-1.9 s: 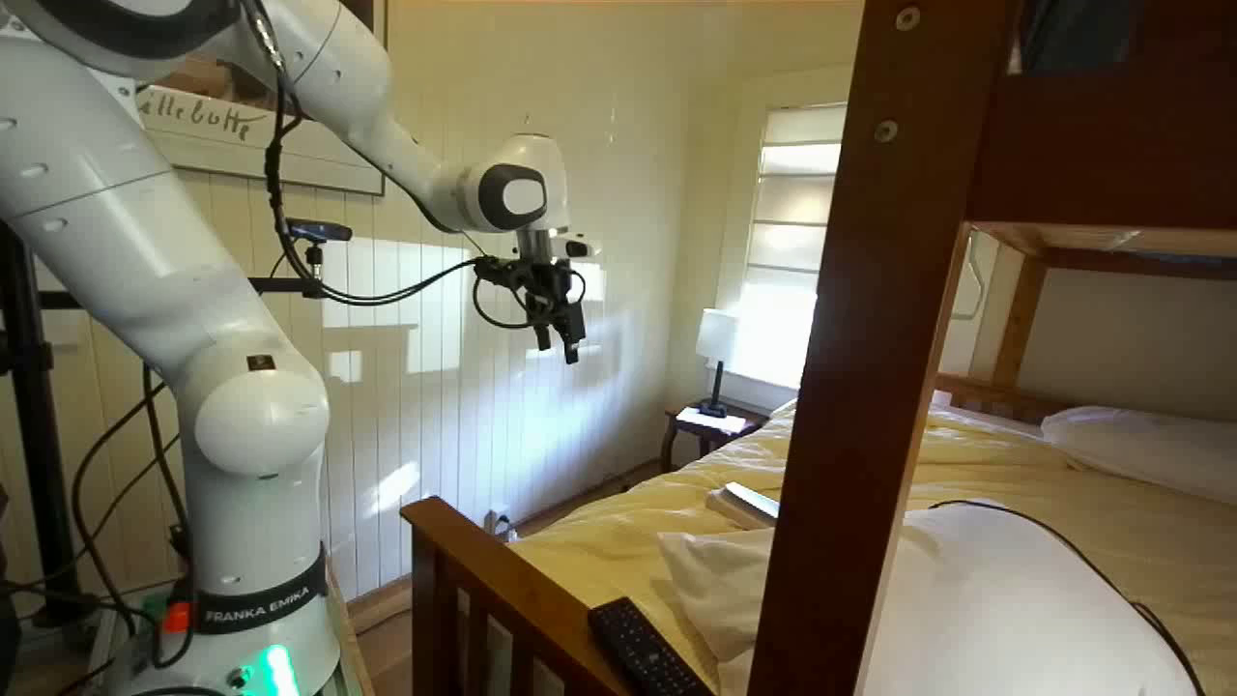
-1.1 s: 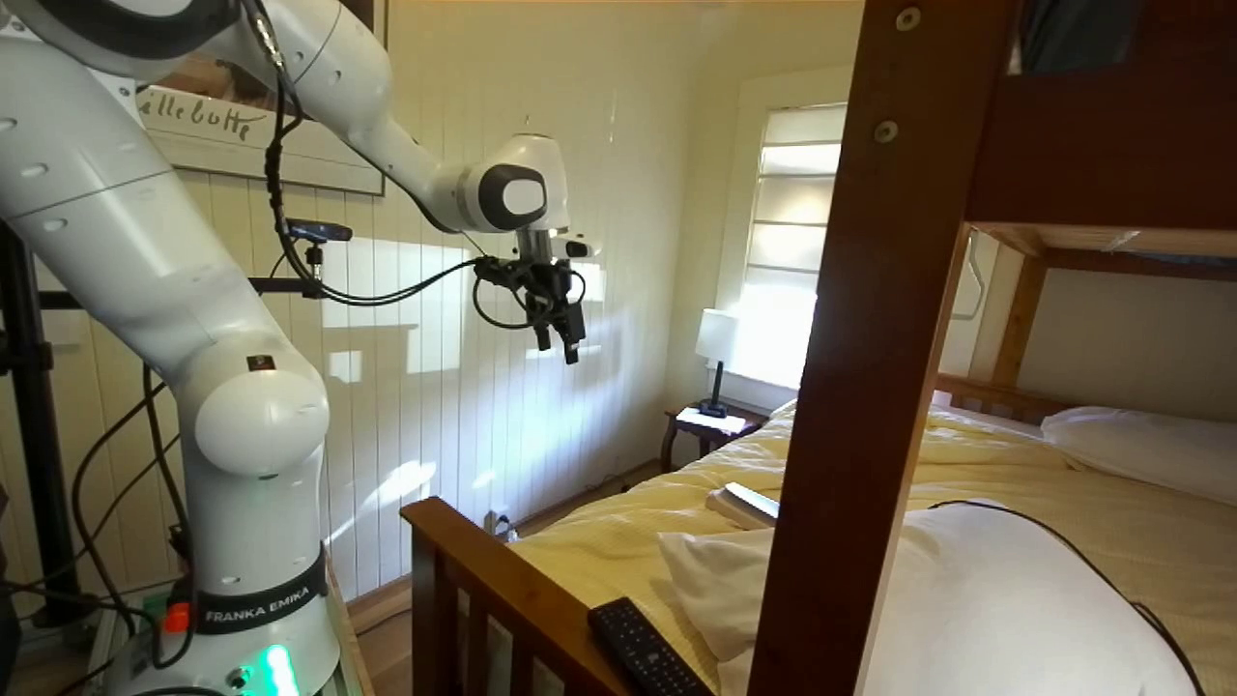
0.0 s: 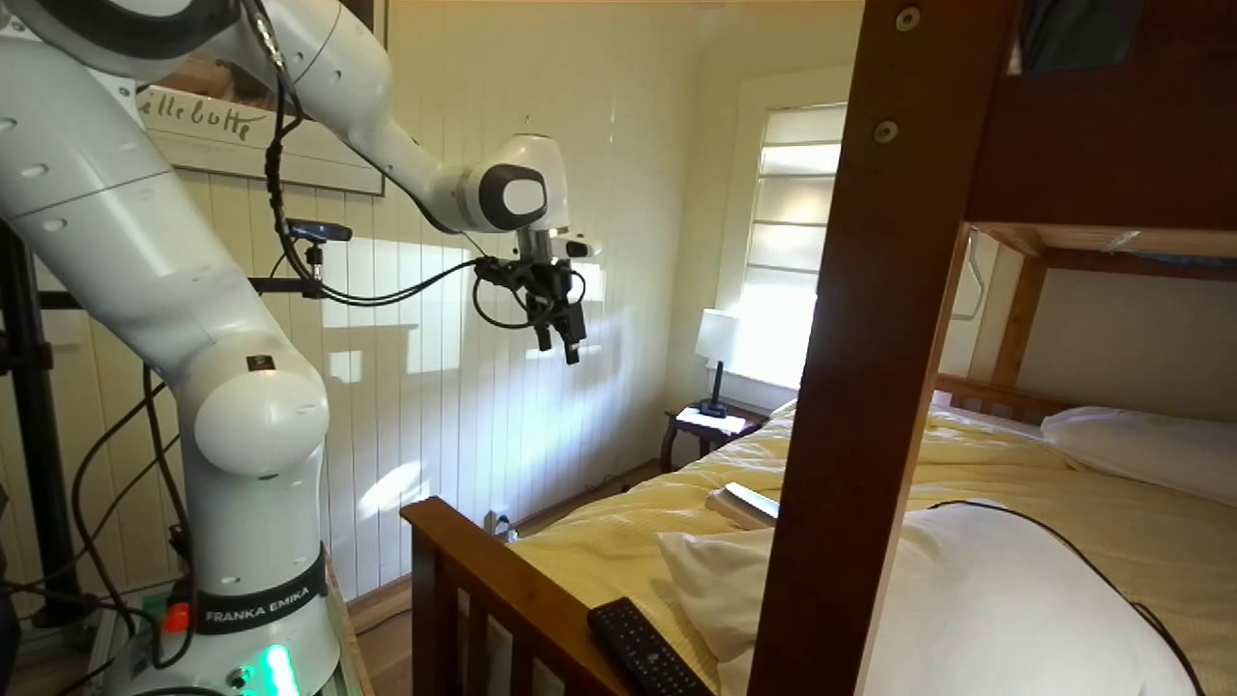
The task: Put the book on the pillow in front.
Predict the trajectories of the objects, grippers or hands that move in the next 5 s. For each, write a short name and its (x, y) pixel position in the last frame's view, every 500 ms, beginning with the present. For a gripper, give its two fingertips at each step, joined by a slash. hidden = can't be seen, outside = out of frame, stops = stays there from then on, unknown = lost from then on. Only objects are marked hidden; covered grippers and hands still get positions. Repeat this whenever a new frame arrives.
gripper: (574, 362)/(549, 351) (632, 379)/(601, 380) (701, 382)/(668, 398) (713, 382)/(682, 400) (719, 389)/(687, 405) (761, 425)/(722, 440) (765, 416)/(726, 434) (750, 432)/(716, 447) stops

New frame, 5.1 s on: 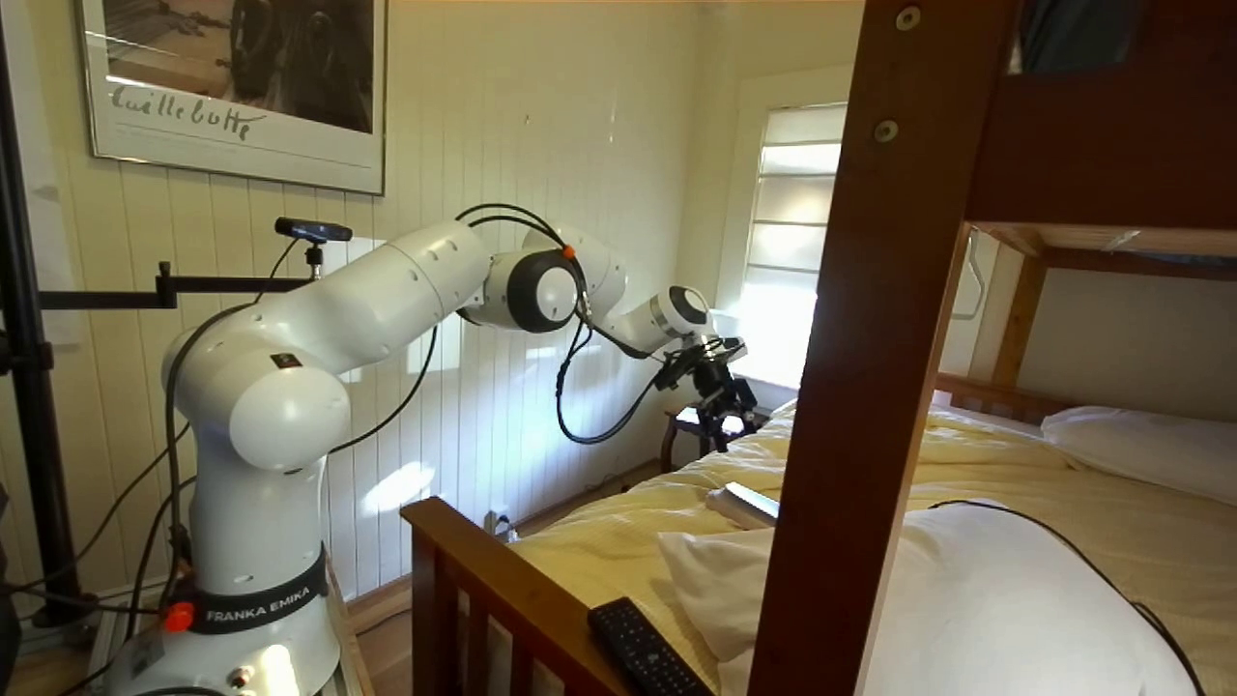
gripper: (751, 433)/(726, 450) (755, 436)/(732, 450) (749, 441)/(724, 452) (719, 472)/(689, 480) (729, 479)/(702, 497) (729, 480)/(706, 504) (740, 484)/(719, 511) (737, 476)/(714, 505) (739, 468)/(716, 499) (735, 474)/(711, 504) (742, 479)/(718, 508)

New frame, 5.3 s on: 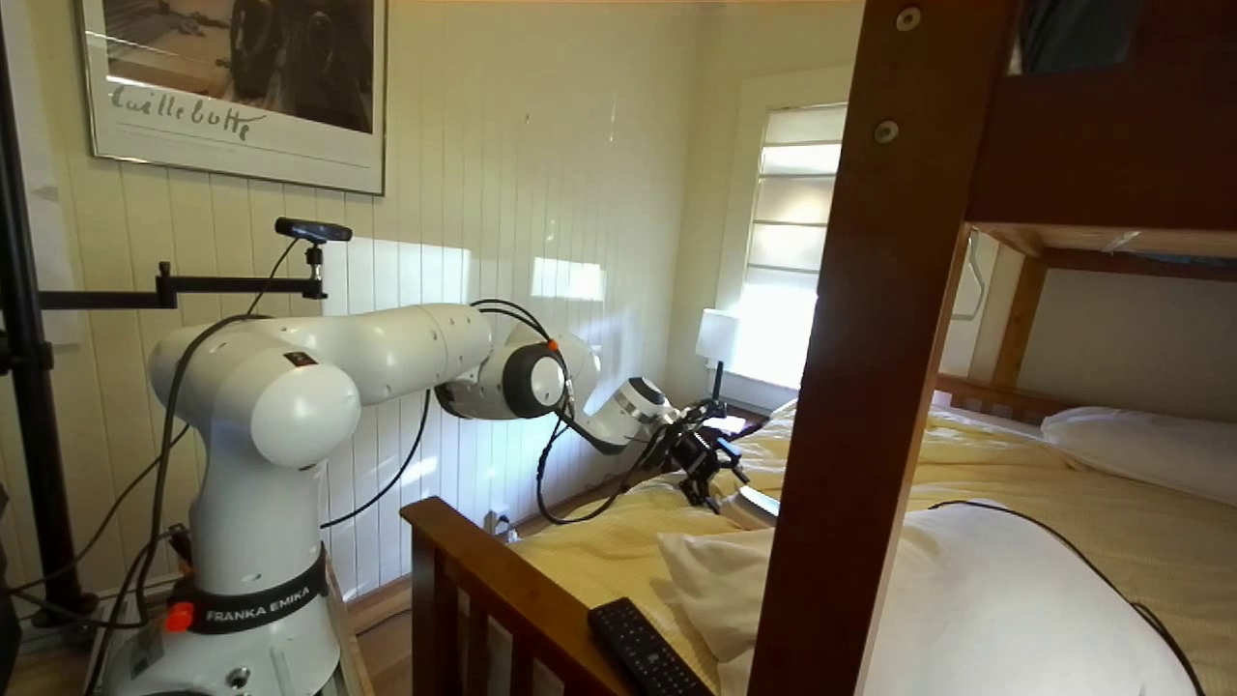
paperback book: (769, 514) (770, 514) (771, 514) (773, 516) (770, 495) (771, 455) (763, 449) (733, 455) (734, 442) (812, 428) (930, 459)
gripper: (746, 480)/(721, 508) (746, 481)/(723, 508) (757, 493)/(736, 517) (753, 507)/(743, 518) (753, 491)/(748, 497) (747, 437)/(744, 444) (747, 431)/(745, 438) (707, 450)/(703, 454) (704, 436)/(700, 440) (776, 398)/(774, 405) (862, 433)/(864, 443)

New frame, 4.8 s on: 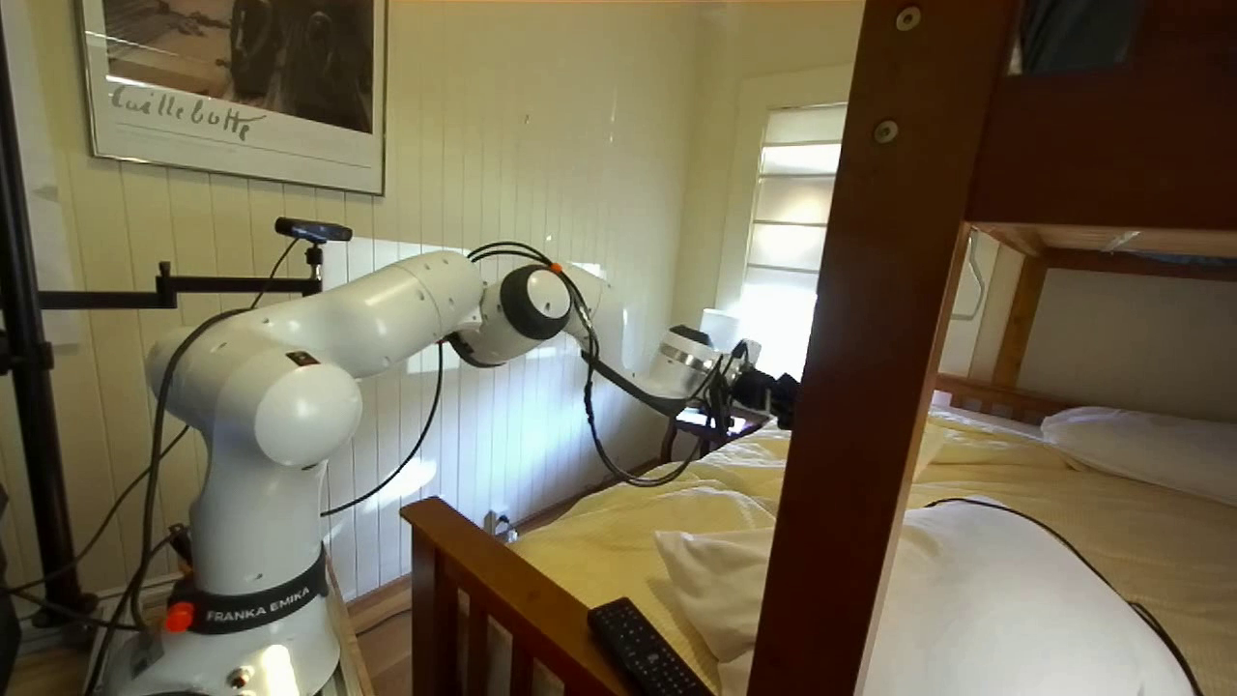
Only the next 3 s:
paperback book: (874, 433) (957, 480) (968, 503) (972, 523) (974, 537) stops
gripper: (828, 415)/(828, 423) (885, 457)/(888, 468) (921, 464)/(923, 478) (944, 482)/(941, 496) (908, 474)/(898, 508) (859, 435)/(838, 469) (827, 402)/(799, 423)

